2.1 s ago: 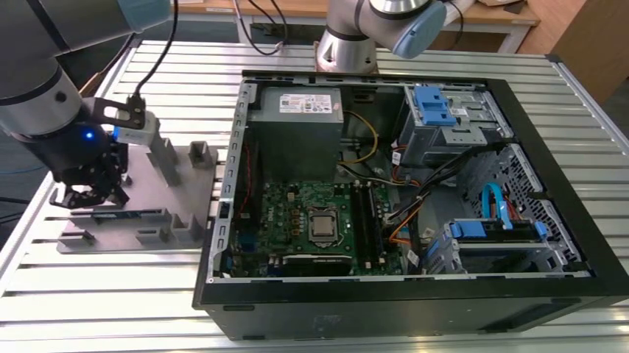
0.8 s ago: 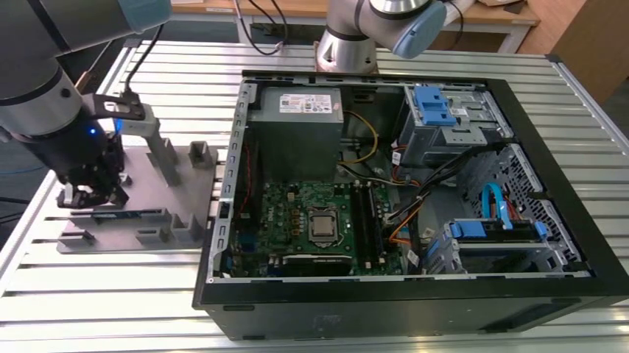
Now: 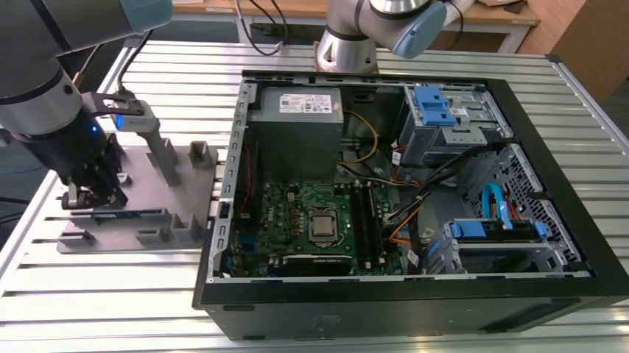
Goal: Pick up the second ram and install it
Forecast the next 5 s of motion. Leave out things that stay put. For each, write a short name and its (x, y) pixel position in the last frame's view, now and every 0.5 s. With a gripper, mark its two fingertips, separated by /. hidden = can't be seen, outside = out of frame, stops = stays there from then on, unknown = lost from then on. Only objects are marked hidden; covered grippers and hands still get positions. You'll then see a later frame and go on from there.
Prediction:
gripper: (119, 203)/(119, 204) (119, 205)/(119, 205) (119, 204)/(119, 205) (120, 201)/(118, 209) (121, 199)/(117, 211) (122, 202)/(118, 214) stops

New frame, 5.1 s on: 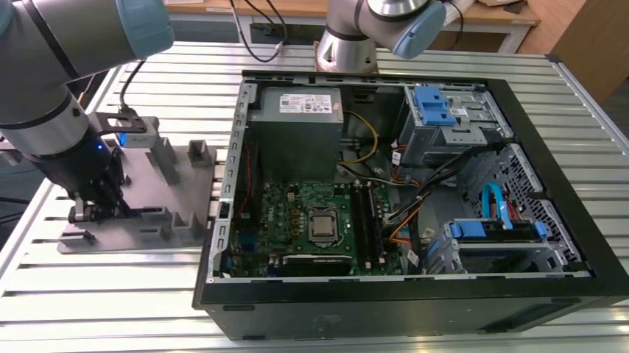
RAM stick: (118, 215) (118, 215) (118, 215) (118, 215) (116, 213) (114, 212) (112, 209) (110, 206) (107, 204) (105, 201) (103, 197)
gripper: (122, 214)/(122, 216) (122, 214)/(122, 216) (122, 215)/(122, 217) (122, 215)/(122, 217) (121, 214)/(121, 216) (120, 212)/(119, 214) (118, 209)/(118, 211) (116, 207)/(116, 209) (114, 204)/(113, 206) (112, 201)/(111, 203) (110, 199)/(109, 201)

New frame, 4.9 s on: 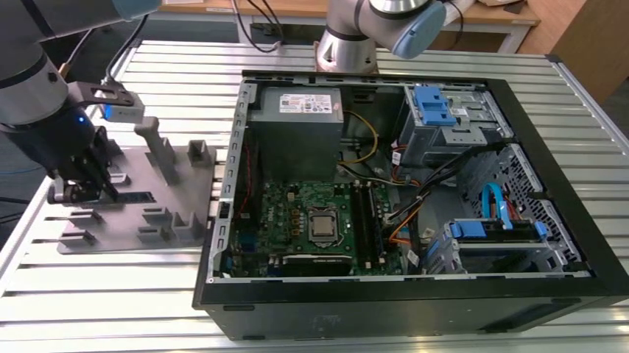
RAM stick: (103, 198) (101, 195) (99, 191) (96, 188) (94, 185) (92, 181) (89, 178) (86, 176) (83, 172) (80, 169) (76, 166)
gripper: (110, 199)/(110, 201) (108, 197)/(108, 199) (104, 191)/(103, 193) (101, 188)/(101, 190) (99, 185)/(98, 187) (96, 182)/(95, 184) (94, 179)/(93, 181) (92, 176)/(91, 178) (89, 173)/(88, 175) (87, 170)/(86, 172) (84, 167)/(83, 169)

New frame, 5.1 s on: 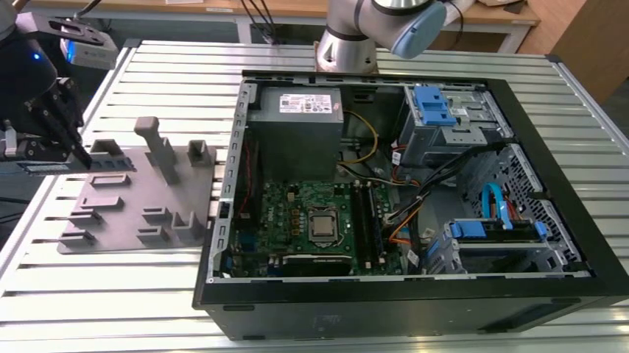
RAM stick: (76, 166) (72, 162) (70, 159) (66, 156) (63, 153) (60, 149) (57, 145) (54, 142) (50, 137) (47, 133) (43, 128)
gripper: (84, 166)/(83, 168) (81, 163)/(80, 165) (79, 160)/(77, 162) (76, 156)/(75, 159) (73, 152)/(72, 155) (69, 148)/(68, 150) (66, 144)/(65, 146) (64, 141)/(63, 144) (61, 138)/(60, 140) (57, 133)/(56, 135) (53, 128)/(52, 130)

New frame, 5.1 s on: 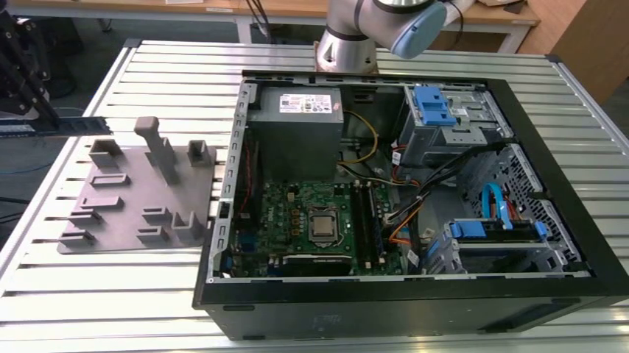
RAM stick: (42, 127) (39, 124) (35, 120) (31, 113) (27, 107) (24, 102) (20, 98) (17, 93) (14, 88) (10, 83) (7, 78)
gripper: (52, 127)/(51, 129) (50, 123)/(48, 126) (46, 120)/(45, 122) (42, 114)/(40, 116) (37, 108)/(36, 111) (33, 104)/(32, 106) (29, 98)/(27, 101) (25, 93)/(24, 96) (21, 89)/(20, 91) (16, 82)/(15, 85) (12, 77)/(10, 80)

